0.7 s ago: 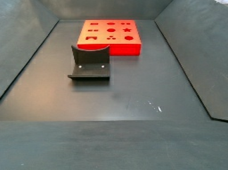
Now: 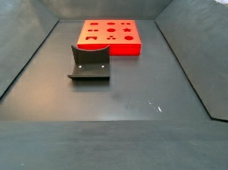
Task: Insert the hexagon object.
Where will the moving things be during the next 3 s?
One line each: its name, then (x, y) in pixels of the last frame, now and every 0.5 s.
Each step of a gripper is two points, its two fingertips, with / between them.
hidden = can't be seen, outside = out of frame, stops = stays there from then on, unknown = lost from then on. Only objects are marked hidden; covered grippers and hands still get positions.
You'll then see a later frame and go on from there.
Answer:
brown hexagonal peg: hidden (125, 4) (129, 15) (130, 20) (131, 24) (131, 24) (127, 30)
robot gripper: outside outside (124, 11)/(135, 9) (125, 16)/(135, 15) (125, 20)/(136, 18) (125, 21)/(136, 18) (123, 28)/(132, 25)

